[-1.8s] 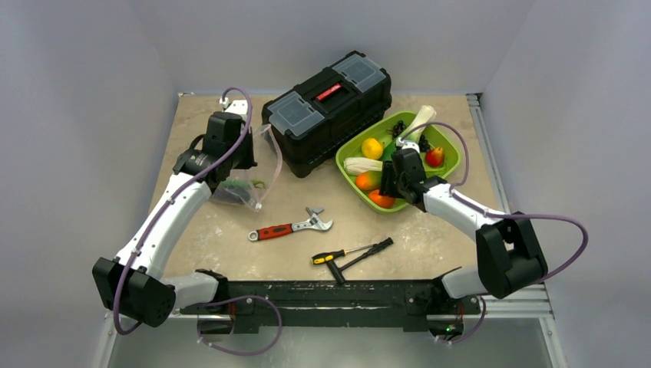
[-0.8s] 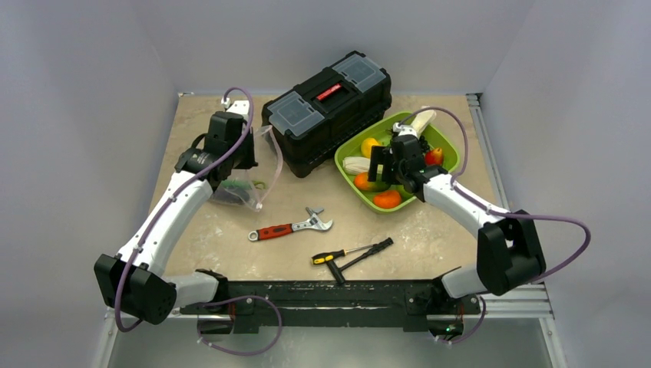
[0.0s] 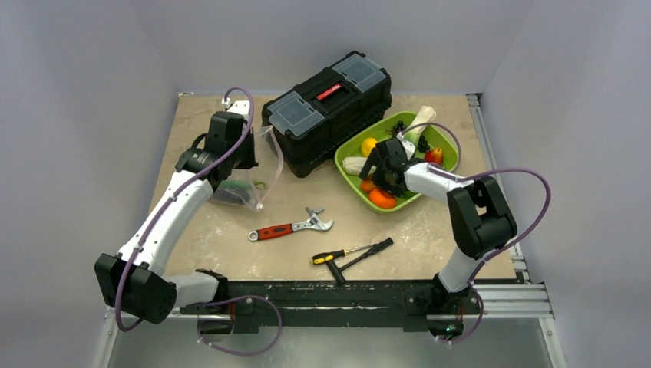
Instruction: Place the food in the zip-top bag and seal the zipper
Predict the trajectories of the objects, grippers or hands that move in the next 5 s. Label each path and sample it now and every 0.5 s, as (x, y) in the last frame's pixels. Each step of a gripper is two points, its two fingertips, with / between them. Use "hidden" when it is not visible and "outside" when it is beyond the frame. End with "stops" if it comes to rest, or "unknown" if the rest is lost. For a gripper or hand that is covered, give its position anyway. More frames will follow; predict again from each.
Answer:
green-orange mango: (376, 182) (378, 179) (346, 173) (314, 167) (291, 164) (275, 161) (260, 160) (257, 164) (255, 178) (247, 186) (241, 184)
robot's right gripper: (364, 177)/(388, 190) (377, 171)/(388, 175) (383, 150)/(397, 153) (333, 151)/(344, 147) (278, 165)/(287, 159) (268, 149)/(277, 145) (259, 156)/(270, 154) (253, 156)/(266, 155) (249, 158)/(267, 156) (252, 174)/(268, 170) (239, 169)/(249, 166)

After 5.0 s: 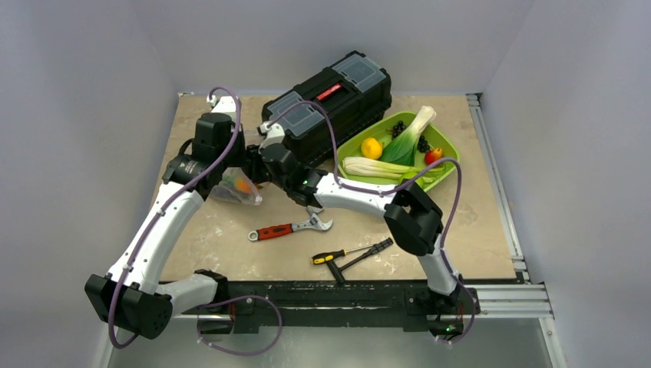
green apple: (412, 181) (412, 181) hidden hidden hidden hidden hidden (388, 173) (325, 185) (281, 181) (261, 175)
robot's right gripper: (239, 168)/(248, 166) (248, 158)/(265, 153) (315, 155)/(333, 152) (392, 157)/(421, 168) (398, 177)/(426, 181) (402, 176)/(423, 179) (399, 154)/(420, 161) (382, 158)/(401, 164) (311, 177)/(324, 174) (259, 178)/(275, 174) (248, 159)/(265, 162)

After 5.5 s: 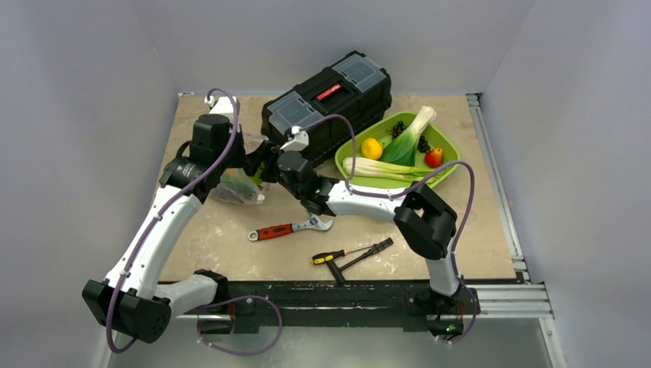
green apple: (259, 172) (259, 172) (252, 176) (241, 182) (235, 185) (234, 184) (234, 184) (232, 182) (228, 179) stops
robot's left gripper: (243, 150)/(244, 150) (243, 151)/(244, 151) (243, 151)/(244, 151) (243, 151)/(245, 151) (244, 151)/(245, 151) (244, 151)/(245, 151) (243, 152)/(244, 152) (243, 152)/(244, 152) (232, 151)/(233, 151) (217, 150)/(218, 149) (222, 150)/(223, 150)
robot's right gripper: (242, 159)/(260, 163) (243, 160)/(262, 163) (244, 162)/(266, 164) (244, 160)/(272, 162) (257, 160)/(287, 160) (302, 170)/(335, 164) (367, 162)/(397, 171) (376, 173)/(403, 184) (376, 184)/(404, 192) (381, 190)/(405, 196) (383, 193)/(404, 198)

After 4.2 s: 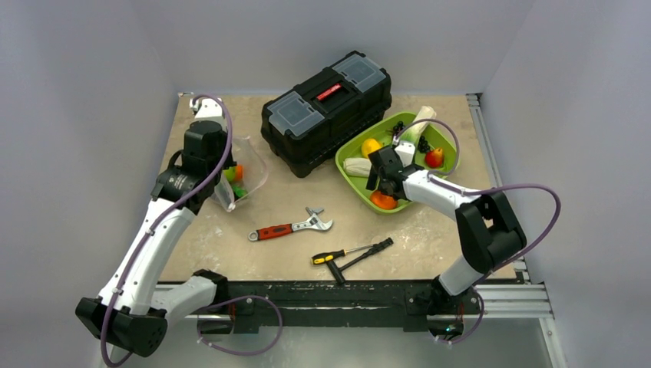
orange fruit: (384, 199) (386, 199) (388, 198) (380, 188) (336, 184) (279, 187) (254, 178) (244, 179) (233, 183) stops
robot's left gripper: (222, 149)/(223, 149) (218, 149)/(219, 149) (225, 151)/(226, 151) (229, 152)/(230, 152) (231, 152)/(232, 152) (232, 153)/(233, 153) (232, 153)/(233, 153) (233, 154)/(234, 154) (234, 154)/(235, 154) (233, 154)/(234, 154) (227, 153)/(228, 153)
robot's right gripper: (378, 185)/(406, 192) (382, 193)/(404, 199) (383, 187)/(404, 193) (381, 165)/(402, 173) (320, 164)/(335, 163) (253, 165)/(267, 161) (240, 156)/(256, 159) (237, 152)/(256, 159) (240, 162)/(269, 166) (259, 176)/(287, 174) (256, 185)/(259, 185)

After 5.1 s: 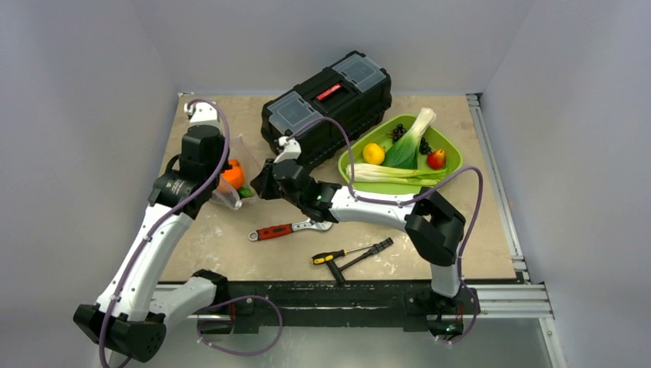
red-yellow pear: (436, 160) (436, 160) (436, 160) (436, 160) hidden hidden hidden hidden (411, 141) (335, 155) (274, 173)
robot's right gripper: (252, 182)/(254, 182) (241, 186)/(242, 186) (246, 191)/(258, 188) (316, 159)/(340, 156) (399, 146)/(423, 160) (422, 144)/(445, 162) (428, 148)/(445, 162) (436, 155)/(443, 162) (414, 134)/(421, 140) (336, 152)/(343, 151) (272, 173)/(278, 169)

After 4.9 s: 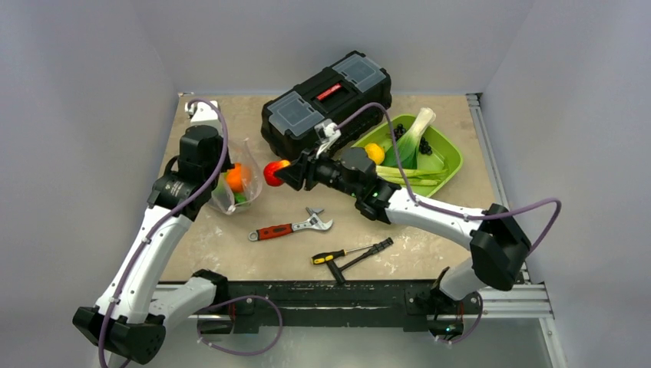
red-yellow pear: (277, 173) (251, 177) (230, 180) (226, 182) stops
green-white bok choy: (409, 141) (409, 141) (409, 141) (409, 141) (409, 141) (409, 141) (409, 141) (410, 144) (413, 150) (416, 155) (419, 157)
robot's right gripper: (277, 171)/(284, 167) (235, 184)/(243, 177) (224, 184)/(232, 178) (222, 186)/(244, 173) (255, 176)/(278, 163) (354, 137)/(377, 143) (379, 123)/(403, 125) (390, 128)/(413, 118) (399, 139)/(422, 130) (399, 148)/(427, 143) (398, 148)/(424, 140)

